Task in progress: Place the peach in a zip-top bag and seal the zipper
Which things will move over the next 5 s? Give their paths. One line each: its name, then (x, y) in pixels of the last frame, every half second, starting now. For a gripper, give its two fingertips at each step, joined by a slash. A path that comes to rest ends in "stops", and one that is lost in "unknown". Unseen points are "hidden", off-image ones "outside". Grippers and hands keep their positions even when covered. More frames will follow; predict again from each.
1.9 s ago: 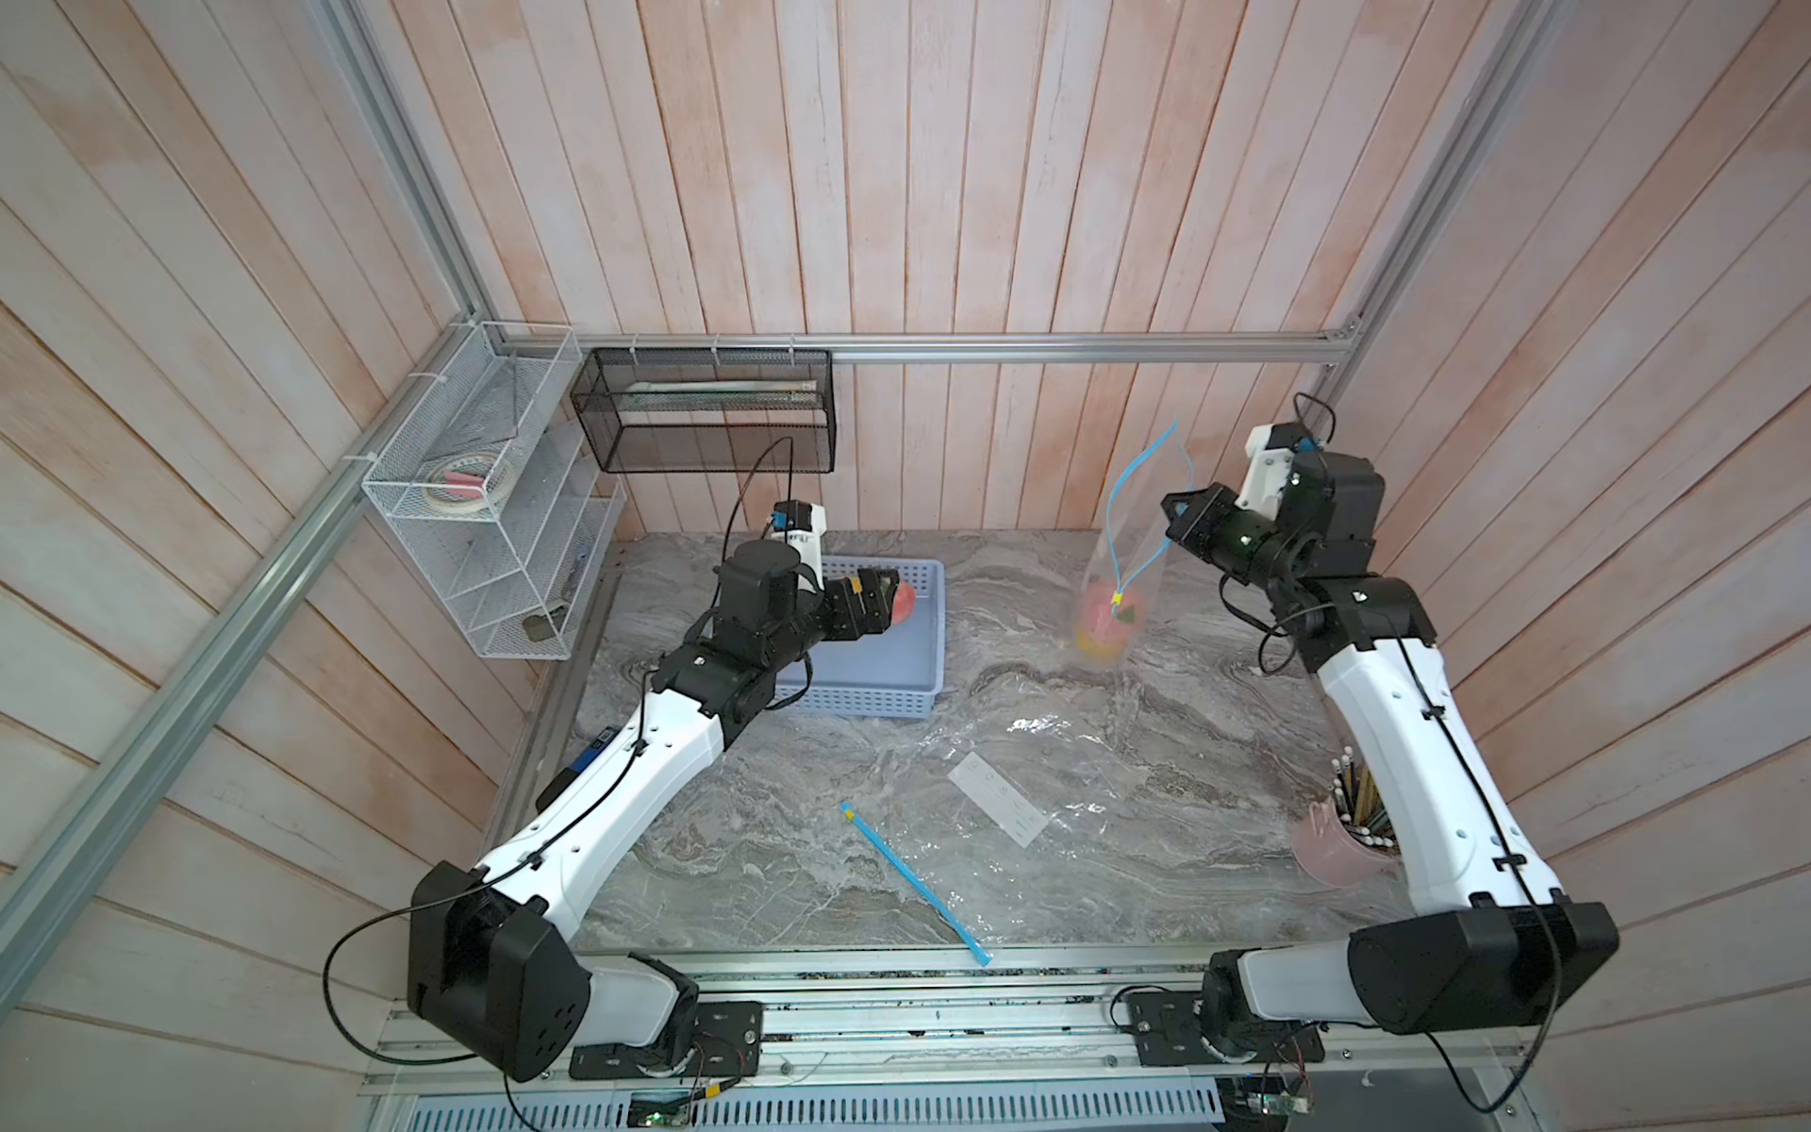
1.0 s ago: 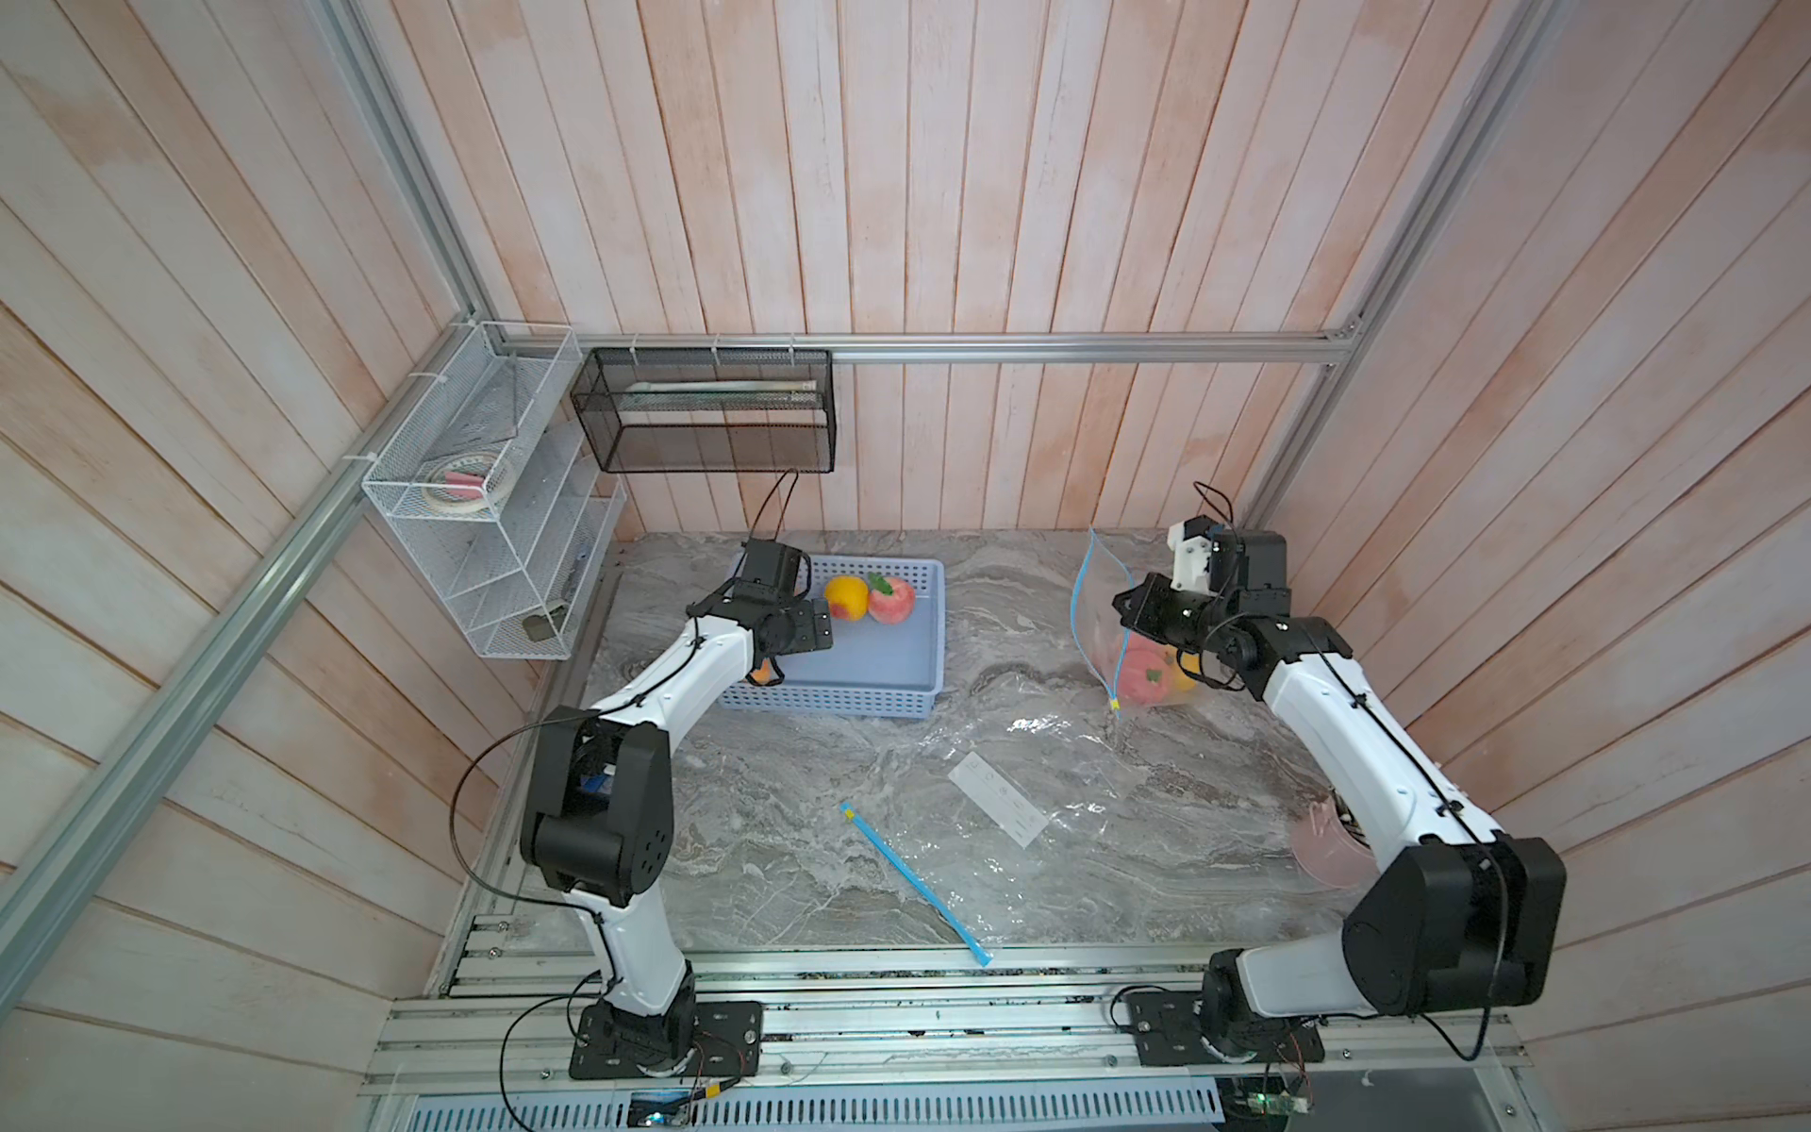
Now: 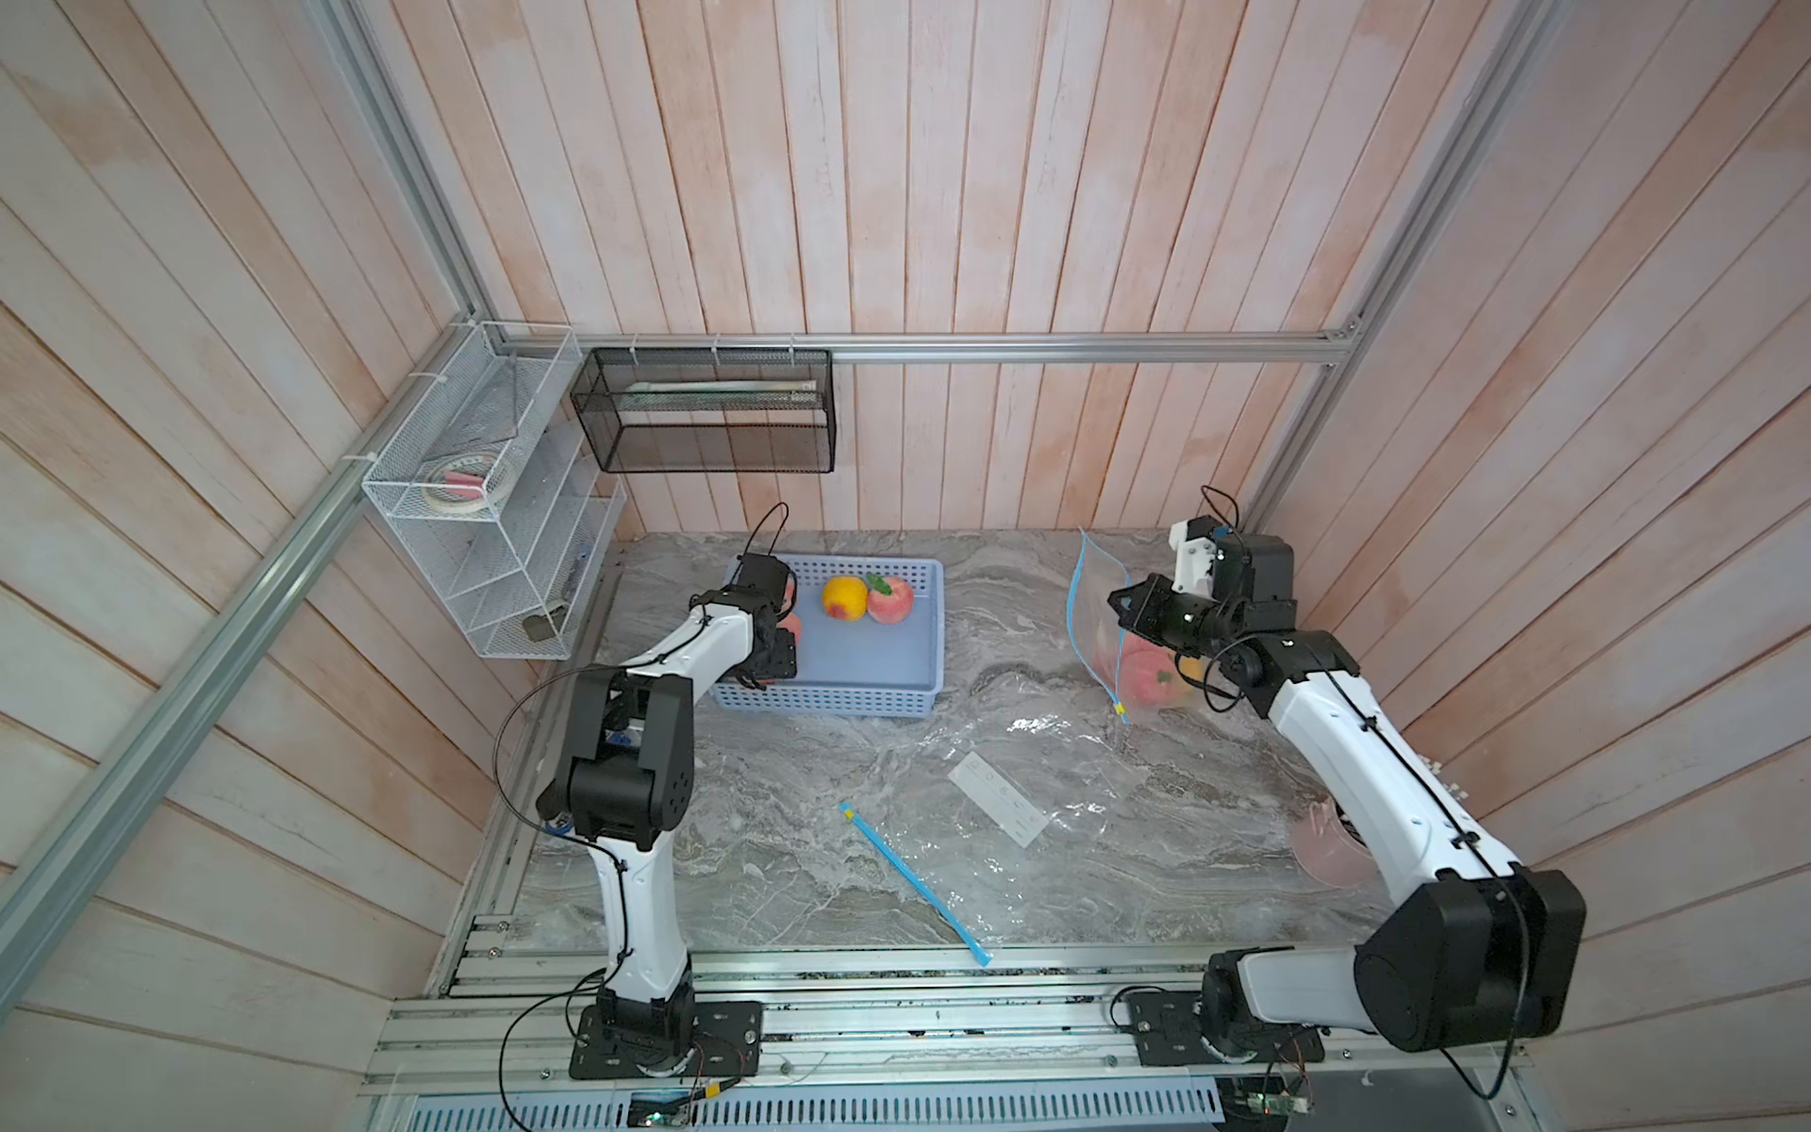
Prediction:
clear zip-top bag with several fruits: (1129, 628) (1126, 628) (1114, 622) (1070, 603) (1044, 603) (1032, 609) (1029, 611) (1037, 611) (1063, 589) (1076, 564) (1070, 558)
orange-red peach: (747, 671) (758, 631) (785, 592) (882, 562) (977, 554) (1007, 561) (998, 568) (1012, 607) (1048, 619) (1062, 597) (1055, 591)
pink peach: (1146, 671) (1143, 671) (1129, 667) (1071, 651) (1038, 644) (1028, 644) (1028, 647) (1041, 657) (1060, 653) (1075, 615) (1074, 599)
pink peach: (1163, 679) (1160, 679) (1143, 678) (1076, 675) (1046, 672) (1044, 671) (1042, 671) (1055, 680) (1065, 671) (1072, 650) (1063, 647)
robot's left gripper: (727, 668)/(778, 666) (735, 661)/(774, 659) (757, 585)/(797, 576) (857, 551)/(884, 543) (974, 552)/(1001, 555) (989, 554)/(1022, 557) (973, 559)/(1011, 566) (976, 555)/(1032, 571) (970, 540)/(1036, 561) (951, 574)/(1012, 611) (990, 577)/(1047, 625)
robot's right gripper: (1111, 597)/(1112, 598) (1112, 598)/(1113, 599) (1100, 597)/(1102, 598) (1068, 563)/(1069, 563) (1045, 565)/(1047, 566) (1035, 570)/(1036, 571) (1033, 570)/(1035, 571) (1036, 569)/(1037, 570) (1086, 542)/(1087, 543) (1130, 476)/(1130, 477) (1109, 488)/(1109, 489)

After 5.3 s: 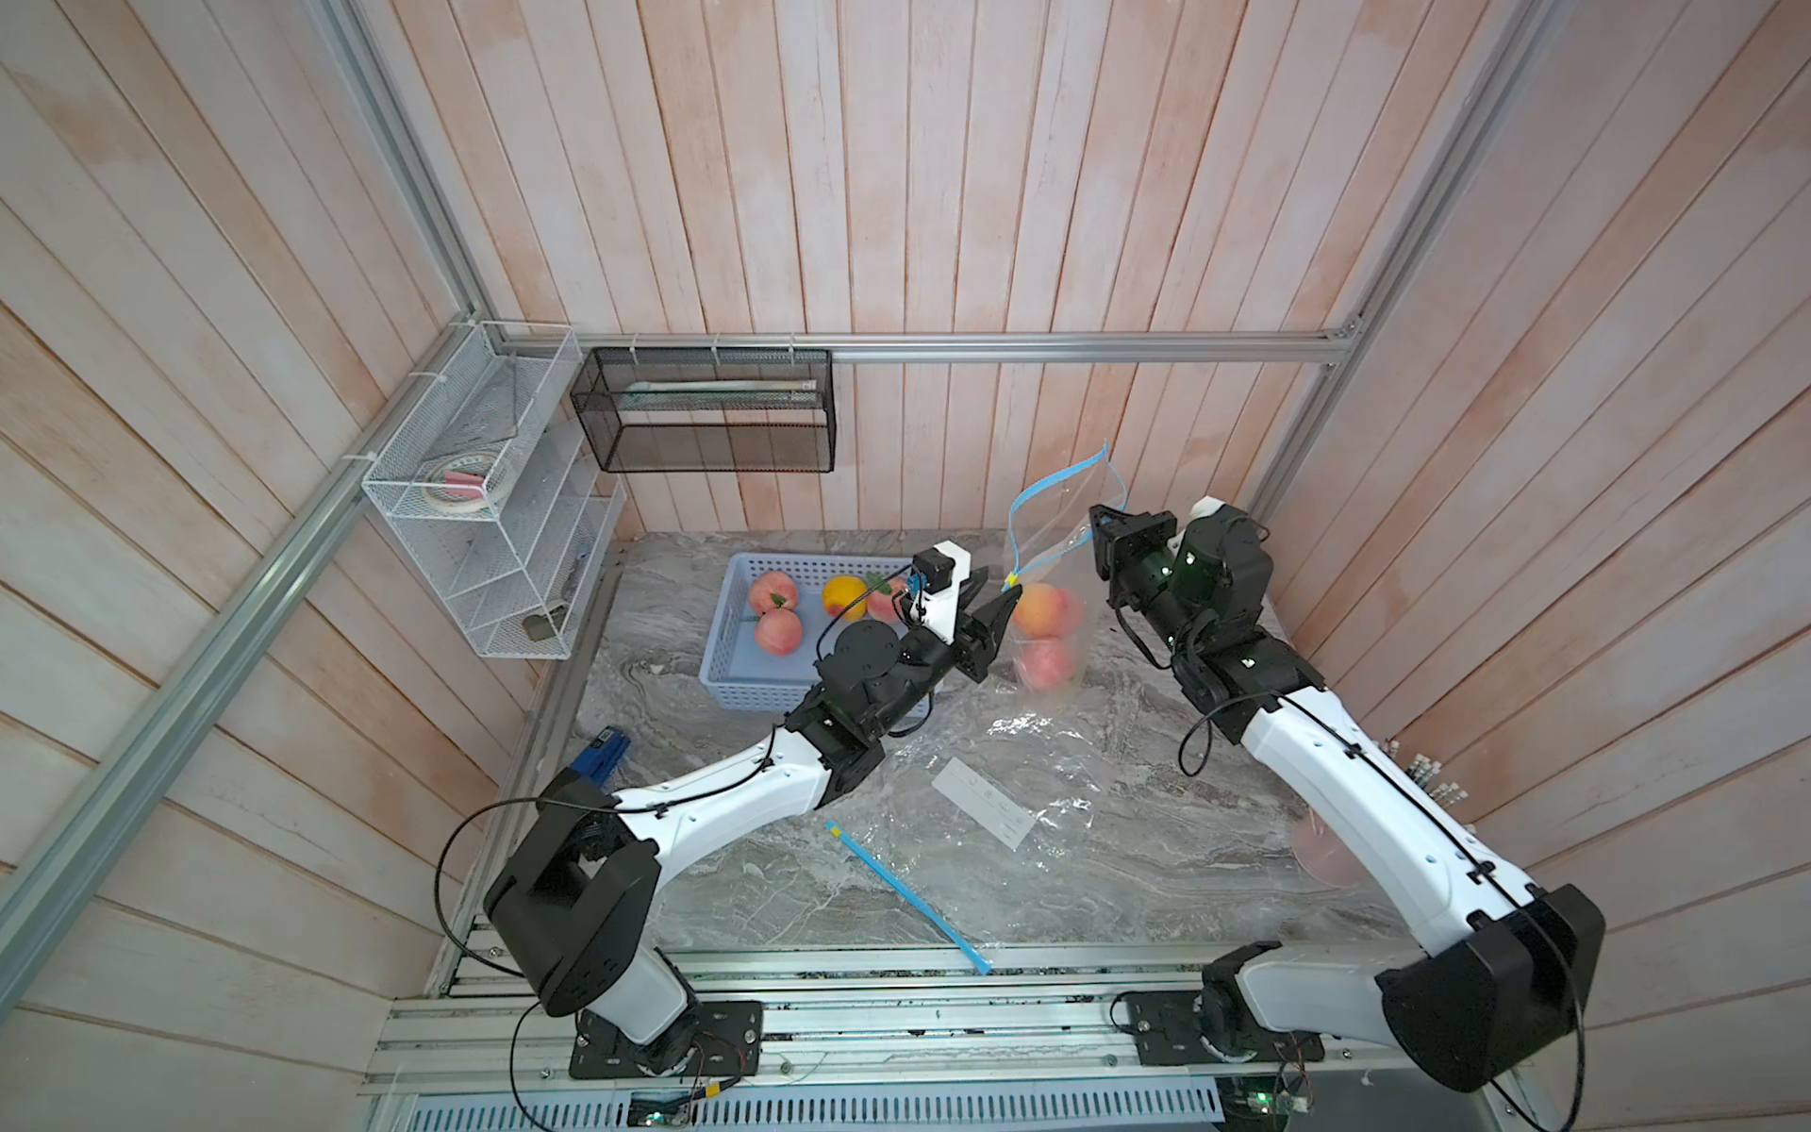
clear zip-top bag with several fruits: (1053, 572) (1049, 569) (1028, 581) (1003, 597) (979, 655) (963, 706) stops
orange-red peach: (1038, 608) (1034, 606) (1018, 631) (996, 657) (968, 705) (946, 753) stops
pink peach: (1058, 614) (1058, 611) (1015, 644) (964, 674) (921, 713) (890, 748) stops
pink peach: (1044, 662) (1045, 661) (1023, 673) (990, 685) (971, 727) (966, 763) stops
yellow fruit: hidden hidden hidden (955, 703) (925, 743) (911, 779) stops
robot's left gripper: (990, 571)/(1019, 588) (995, 575)/(1016, 586) (1003, 577)/(1004, 577) (999, 528)/(1000, 529) (926, 592)/(926, 593) (914, 633)/(915, 634) stops
robot's right gripper: (1095, 508)/(1095, 509) (1091, 506)/(1091, 508) (1089, 493)/(1091, 517) (1137, 483)/(1170, 527) (1099, 504)/(1158, 505) (1012, 541)/(1059, 500) (917, 605)/(928, 563) (908, 620)/(912, 593) (905, 622)/(905, 617) stops

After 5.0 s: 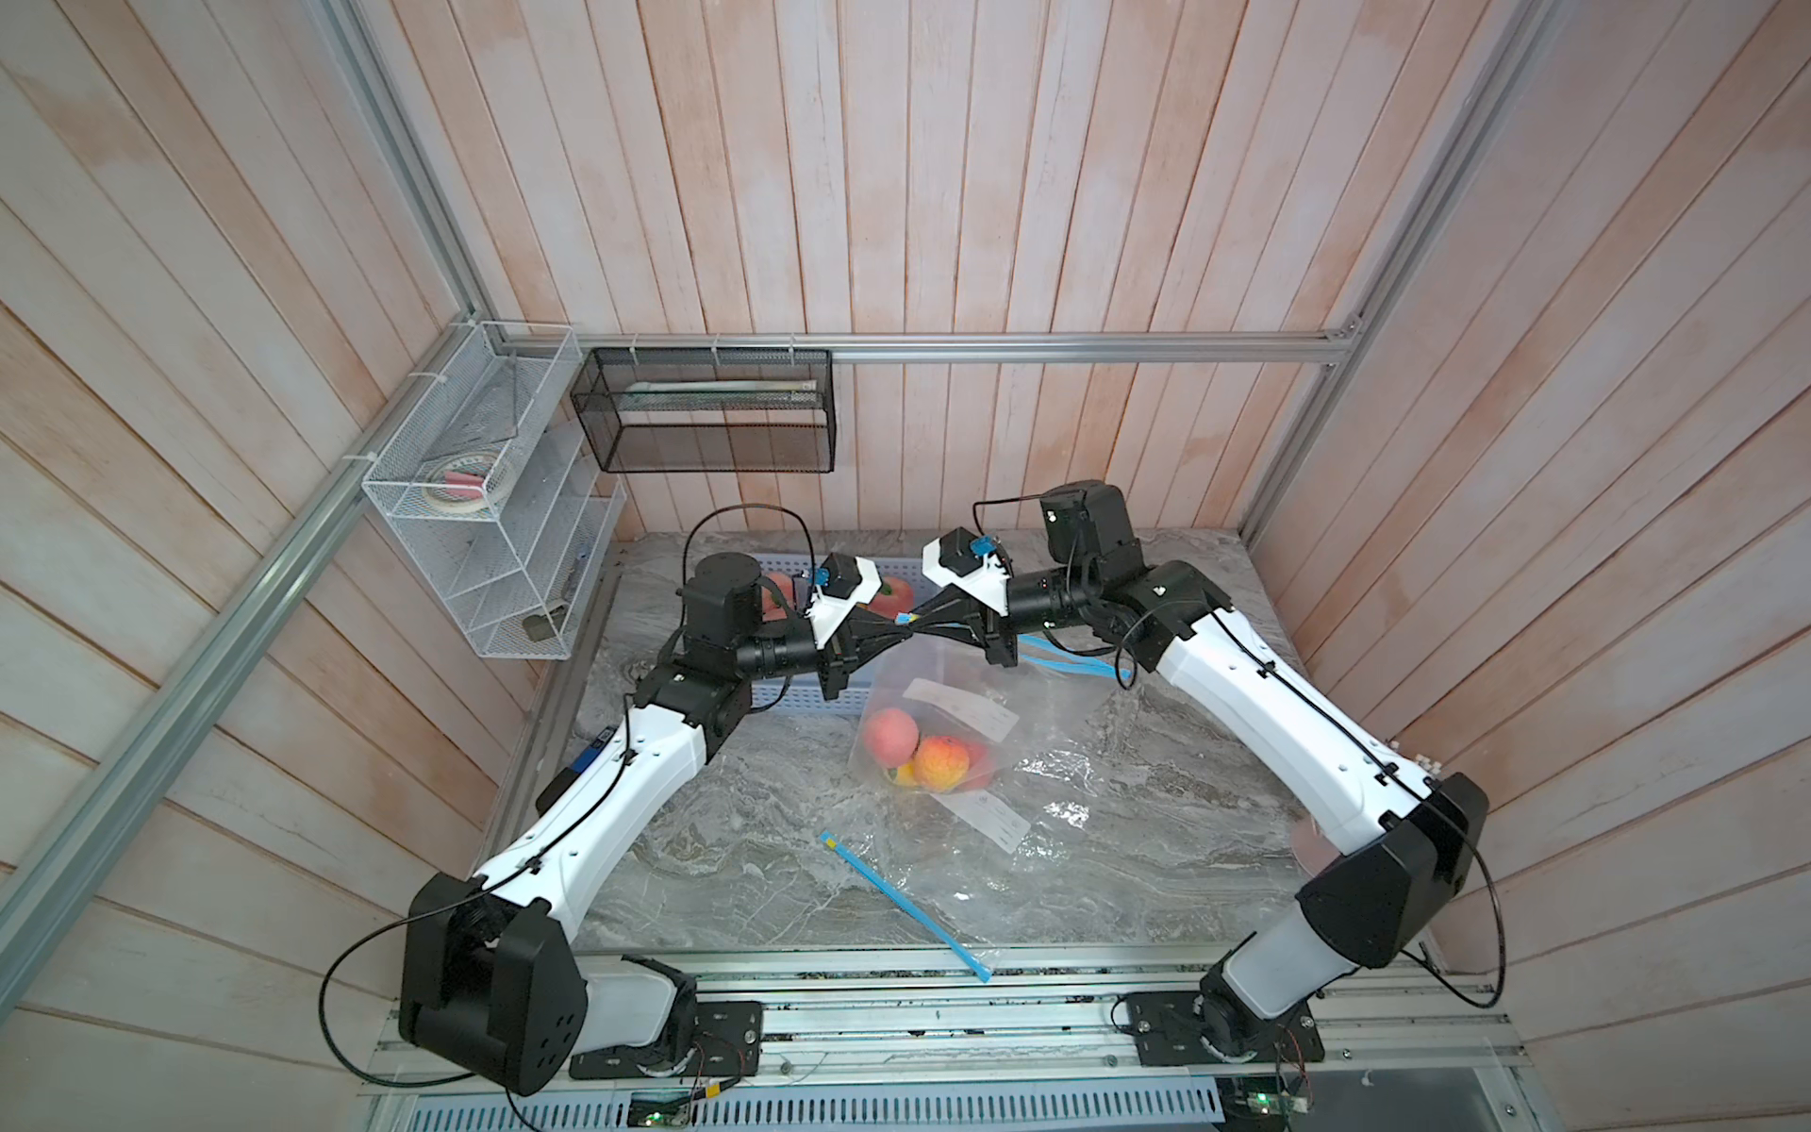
clear zip-top bag with several fruits: (971, 713) (972, 717) (963, 703) (953, 691) (944, 677) (937, 679) (968, 671) (1149, 581) (1202, 573) (1202, 580) (1225, 580)
orange-red peach: (942, 761) (942, 763) (936, 752) (934, 741) (935, 722) (923, 727) (970, 717) (1177, 633) (1198, 613) (1206, 625) (1213, 623)
pink peach: (888, 736) (891, 732) (888, 724) (883, 722) (885, 705) (875, 707) (917, 705) (1123, 635) (1161, 589) stops
pink peach: (968, 761) (970, 761) (965, 761) (963, 756) (967, 740) (957, 749) (1007, 737) (1226, 650) (1210, 661) stops
yellow fruit: (911, 770) (910, 766) (905, 758) (903, 756) (907, 739) (895, 744) (944, 742) (1164, 663) (1172, 631) stops
robot's left gripper: (911, 630)/(911, 631) (916, 634)/(917, 635) (902, 615)/(902, 616) (878, 596)/(879, 597) (857, 582)/(858, 583) (849, 579)/(850, 580) (833, 572)/(854, 584) (791, 575)/(850, 593) (781, 585)/(847, 598) (775, 593)/(842, 601) (771, 602)/(837, 605)
robot's right gripper: (912, 626)/(912, 620) (928, 635)/(928, 629) (949, 622)/(950, 615) (989, 610)/(993, 605) (1035, 615)/(1039, 610) (1053, 631)/(1057, 625) (1072, 597)/(1078, 593) (1226, 475)/(1234, 475) (1243, 518)/(1289, 525) (1197, 496)/(1255, 505) (1053, 520)/(1108, 513)

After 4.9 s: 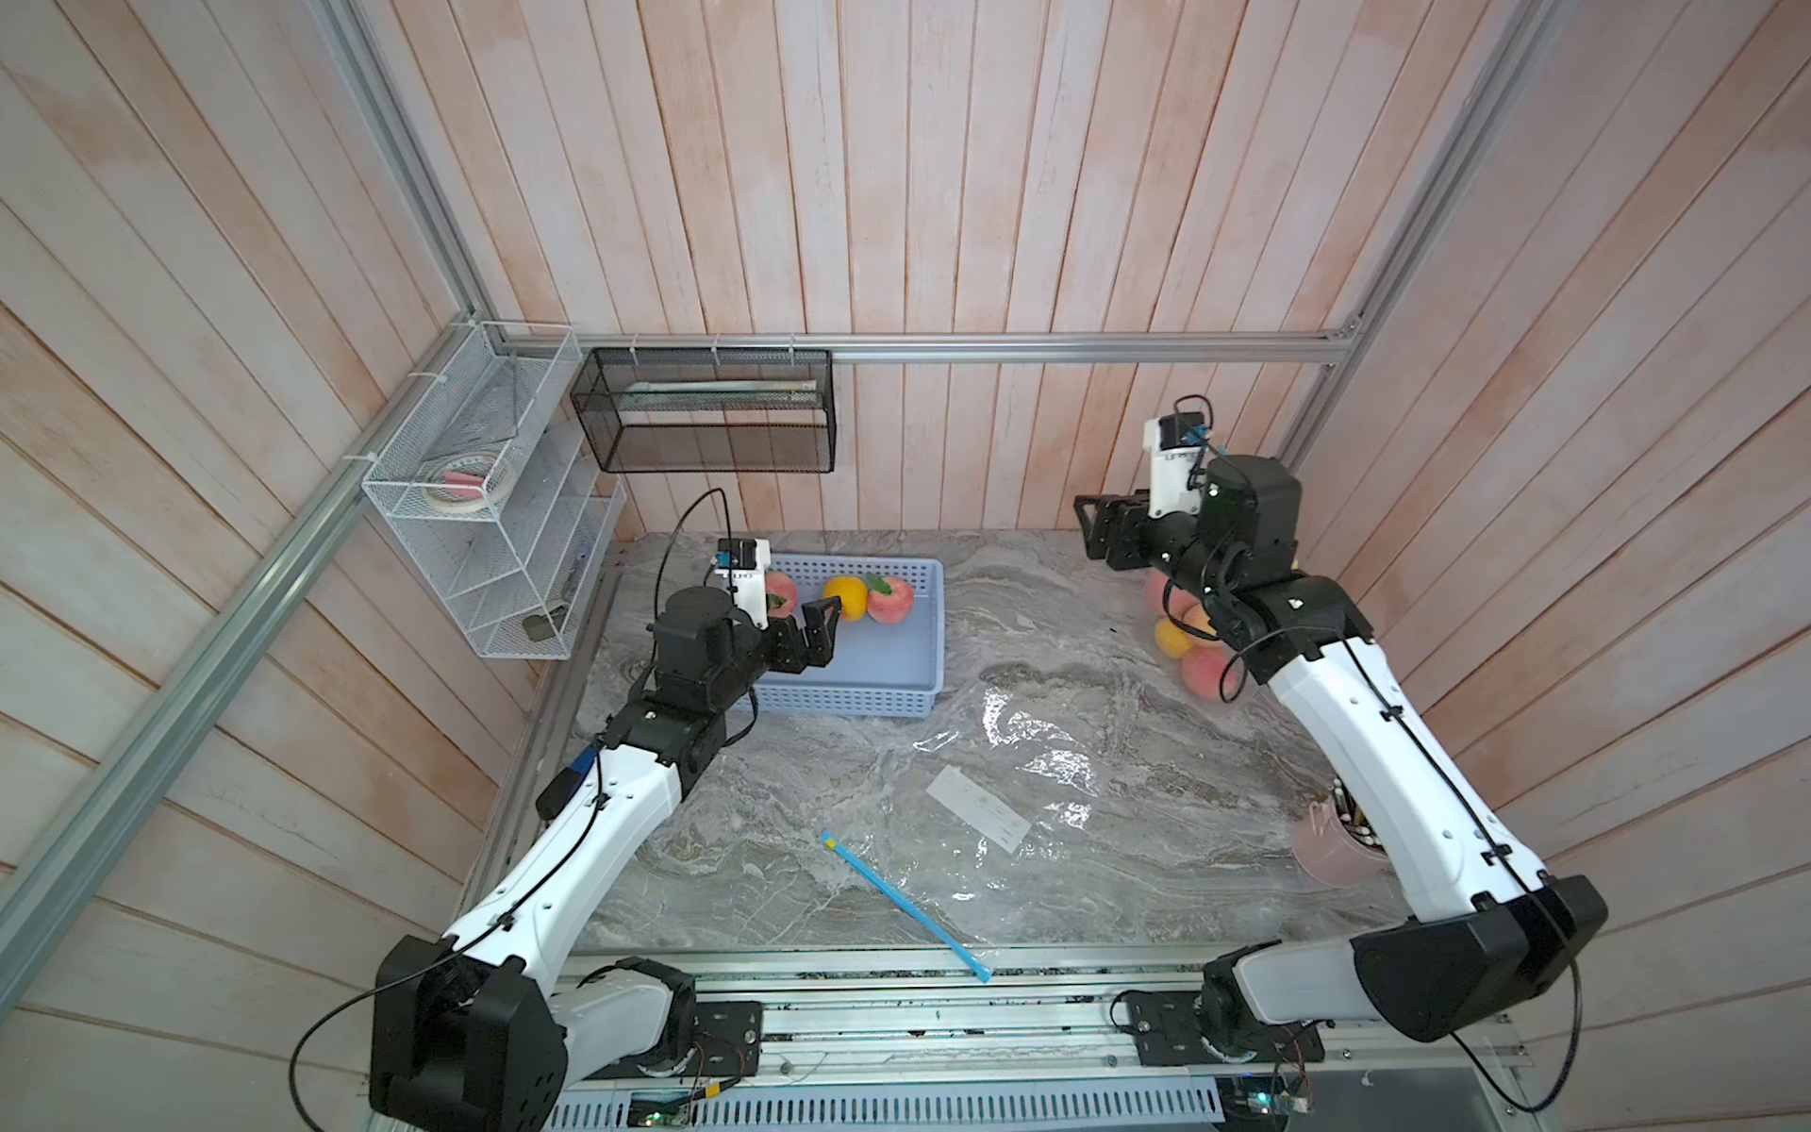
clear zip-top bag with several fruits: (1220, 580) (1259, 580) (1290, 591) stops
clear zip-top bag with blue zipper: (982, 815) (982, 815) (999, 801) (1034, 781) (1084, 756) (1084, 756) (1086, 758) (1082, 756) stops
pink peach: (1169, 589) (1186, 586) (1211, 583) stops
robot's left gripper: (772, 599)/(838, 603) (763, 633)/(829, 627) (766, 640)/(831, 634) (770, 643)/(834, 637) (770, 646)/(834, 639) (746, 664)/(807, 646) (744, 660)/(805, 641) (746, 658)/(807, 639) (764, 662)/(821, 645) (767, 663)/(824, 647) (815, 676)/(867, 662)
robot's right gripper: (1077, 501)/(1133, 497) (969, 702)/(1015, 686) (1011, 718)/(1063, 712) (1069, 700)/(1117, 705) (1117, 656)/(1168, 667) (977, 757)/(1014, 747) (979, 773)/(1002, 767) (987, 773)/(989, 772) (980, 775)/(995, 773) (988, 774)/(989, 773) (1003, 738)/(1005, 738)

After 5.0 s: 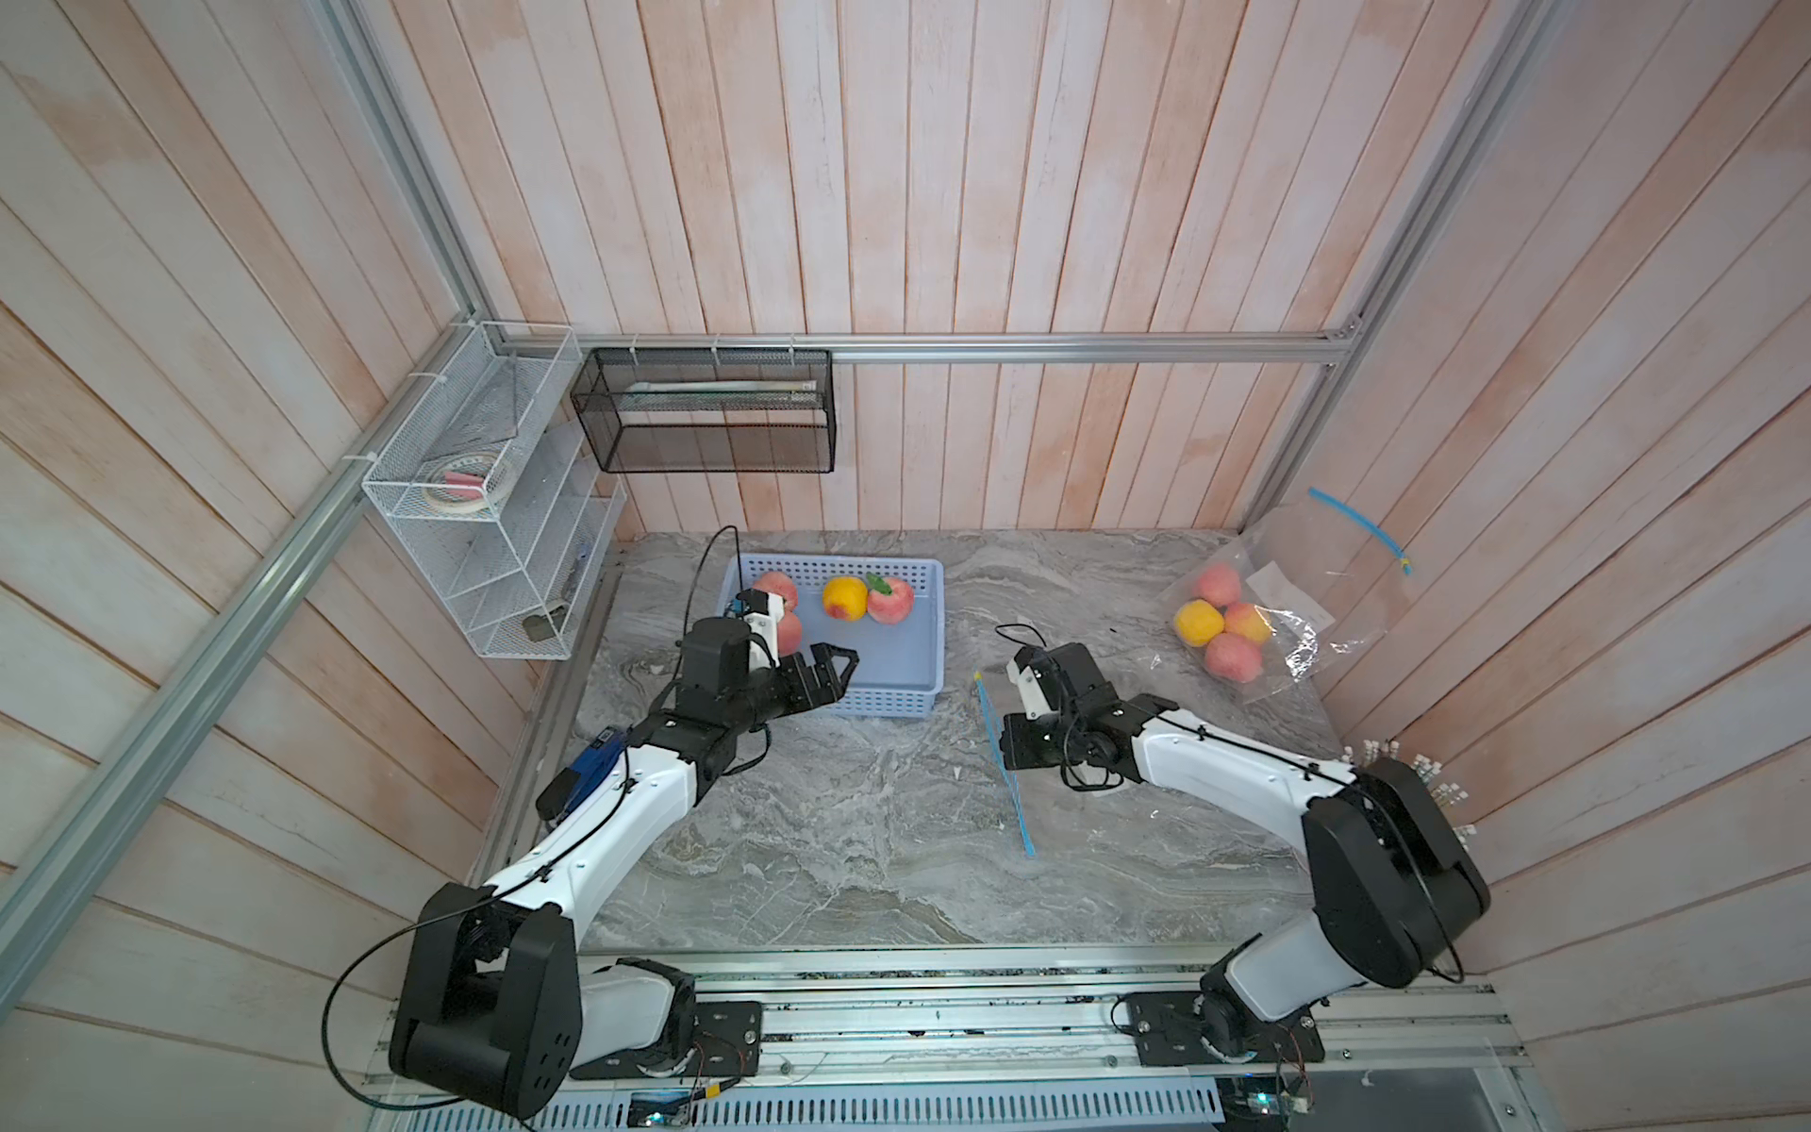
clear zip-top bag with blue zipper: (1084, 744) (1072, 724) (1070, 724) (1067, 724) (1063, 722) (1058, 714) (1053, 700) (1047, 688) (1047, 685) (1047, 664) (1031, 652)
robot's left gripper: (805, 673)/(857, 659) (943, 708)/(983, 707) (979, 686)/(1002, 686) (986, 690)/(1000, 690) (999, 686)/(1000, 685) (995, 680)/(996, 680) (972, 692)/(973, 692) (965, 693)/(987, 694) (936, 692)/(962, 693) (862, 634)/(913, 634) (759, 645)/(817, 629)
robot's right gripper: (1002, 744)/(1003, 744) (1017, 702)/(1019, 703) (1007, 704)/(1008, 704) (1006, 706)/(1007, 706) (1000, 712)/(1010, 713) (1025, 702)/(1027, 703) (1045, 652)/(1046, 652) (1022, 635)/(1024, 635) (1036, 639)/(1038, 640) (1008, 631)/(1009, 632) (995, 622)/(996, 623)

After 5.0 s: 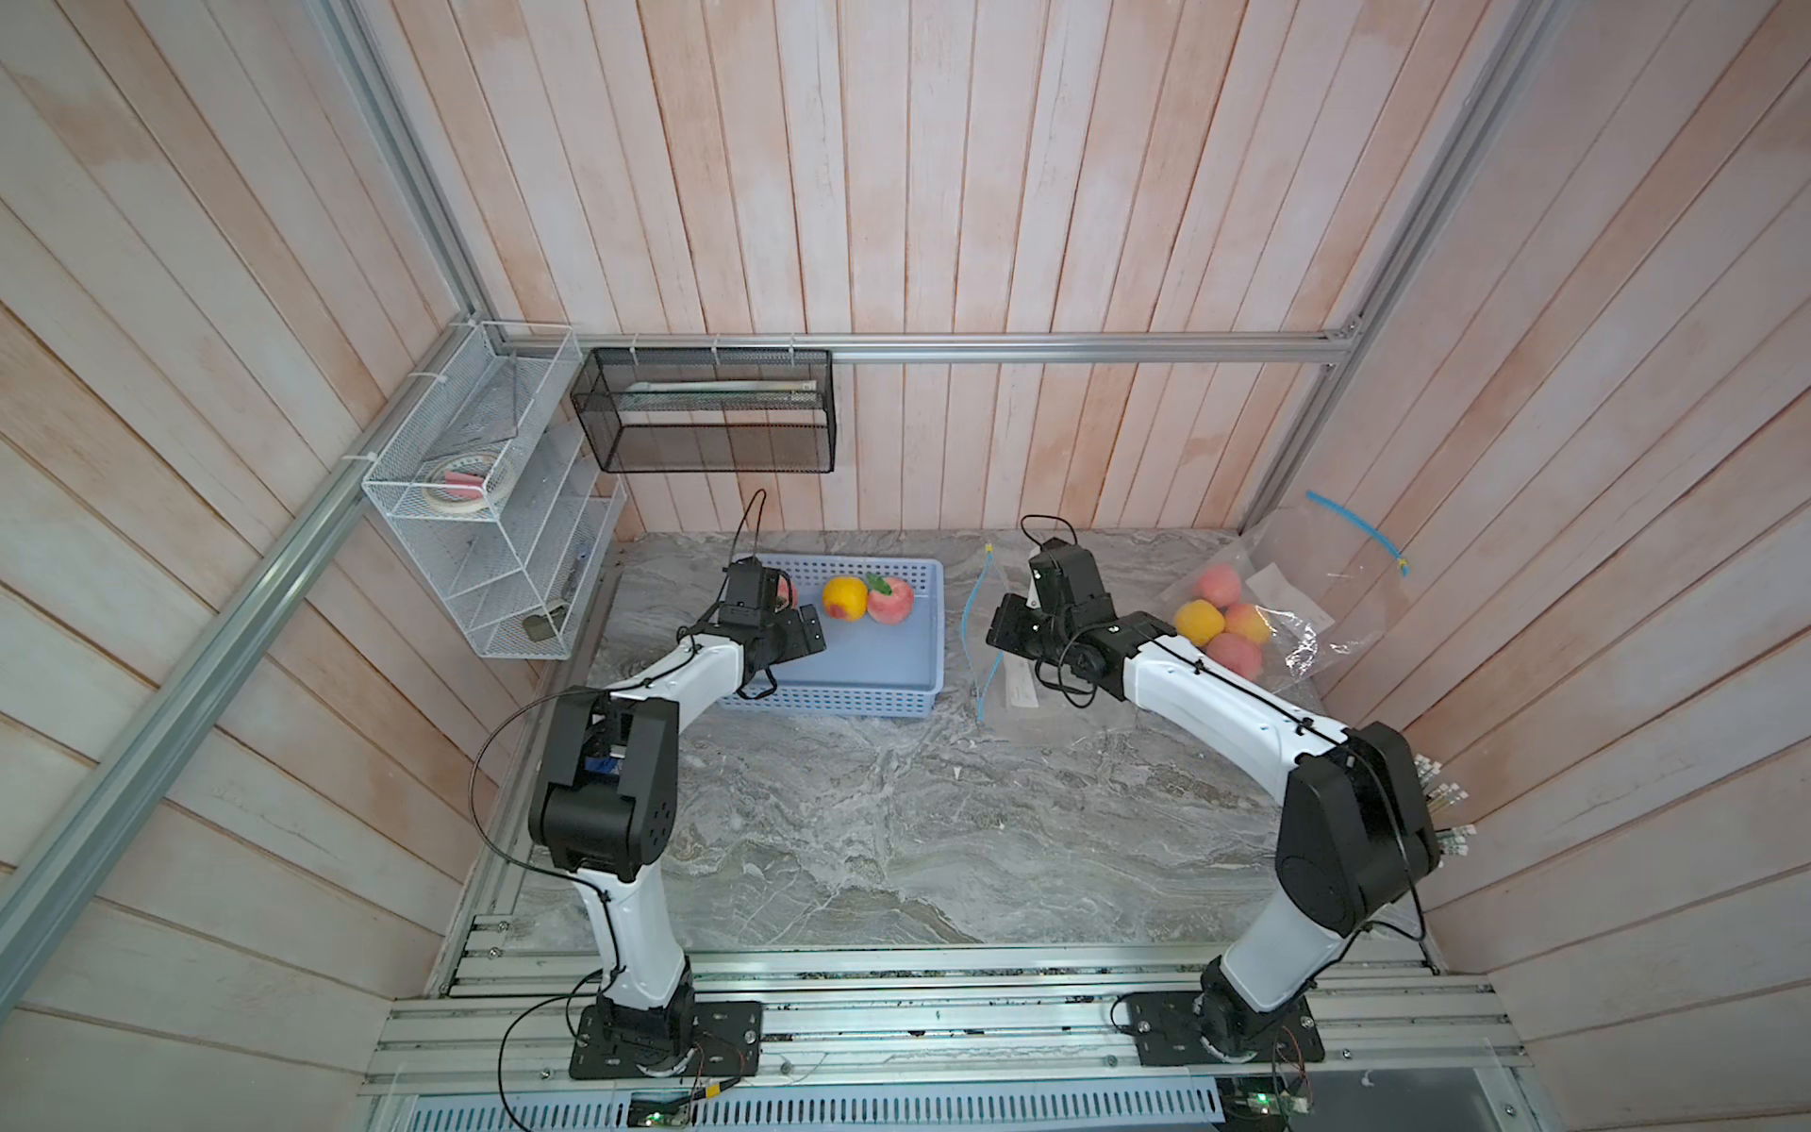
pale pink peach: hidden (784, 634) (789, 634) (883, 594) (979, 625) (971, 628) (963, 642) (969, 661) (984, 659) (1040, 678) (1072, 668)
robot's left gripper: (757, 645)/(815, 629) (753, 635)/(802, 619) (774, 635)/(809, 622) (867, 591)/(896, 589) (966, 614)/(991, 620) (957, 622)/(986, 625) (941, 632)/(975, 644) (962, 652)/(989, 679) (958, 619)/(996, 661) (867, 567)/(924, 590) (749, 598)/(806, 580)
robot's right gripper: (995, 622)/(997, 623) (1001, 624)/(1003, 624) (1005, 622)/(1006, 622) (993, 625)/(994, 625) (985, 650)/(985, 650) (982, 649)/(983, 649) (989, 630)/(990, 631) (989, 629)/(990, 629) (989, 626)/(990, 627) (1010, 611)/(1011, 612) (1031, 610)/(1032, 610)

